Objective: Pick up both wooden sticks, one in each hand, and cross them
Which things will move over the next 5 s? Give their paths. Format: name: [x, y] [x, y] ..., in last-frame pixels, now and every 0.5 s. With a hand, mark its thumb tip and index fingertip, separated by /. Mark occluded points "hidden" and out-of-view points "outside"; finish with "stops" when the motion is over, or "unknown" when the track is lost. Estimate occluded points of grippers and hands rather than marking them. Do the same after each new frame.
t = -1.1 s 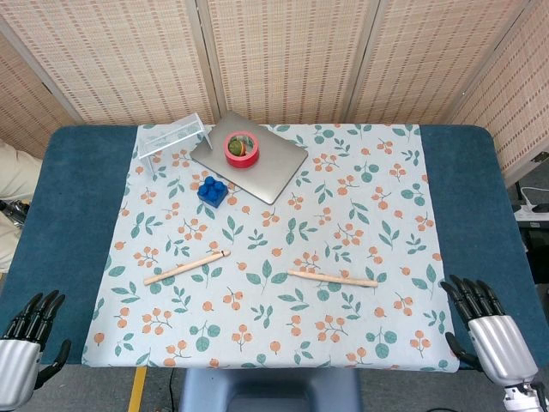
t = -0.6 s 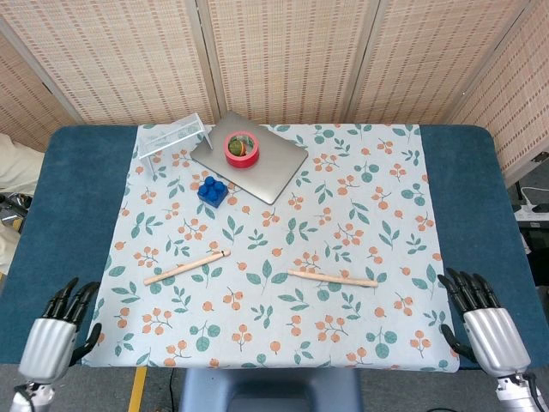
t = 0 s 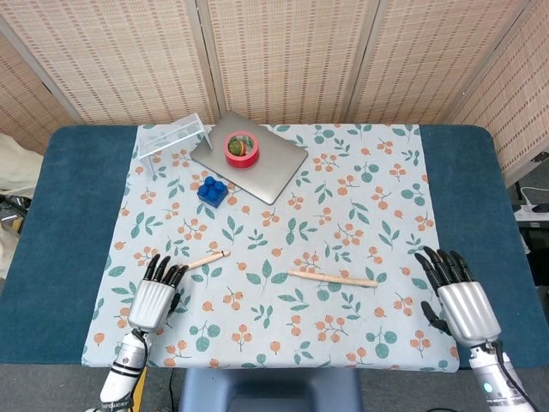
wooden drumstick: [187, 267] [187, 267] [184, 268] [181, 269] [176, 267] [169, 264] [161, 265] [162, 265] [160, 265] [153, 261] [174, 256]
wooden drumstick: [333, 279] [333, 279] [333, 279] [333, 279] [333, 279] [333, 279] [333, 279] [333, 279] [332, 282] [327, 279] [278, 288]
left robot hand: [178, 294]/[187, 266] [176, 286]/[183, 262] [173, 280]/[176, 263] [169, 278]/[172, 264] [161, 276]/[164, 262] [151, 273]/[155, 259] [144, 274]/[147, 259] [145, 274]/[148, 260] [143, 274]/[145, 259] [138, 271]/[139, 257] [161, 269]/[163, 254]
right robot hand: [423, 302]/[415, 254] [421, 300]/[411, 253] [420, 301]/[409, 255] [416, 302]/[404, 256] [397, 300]/[385, 261] [371, 294]/[359, 266] [354, 284]/[348, 265] [350, 284]/[345, 269] [348, 285]/[343, 269] [346, 284]/[341, 268] [298, 294]/[294, 279]

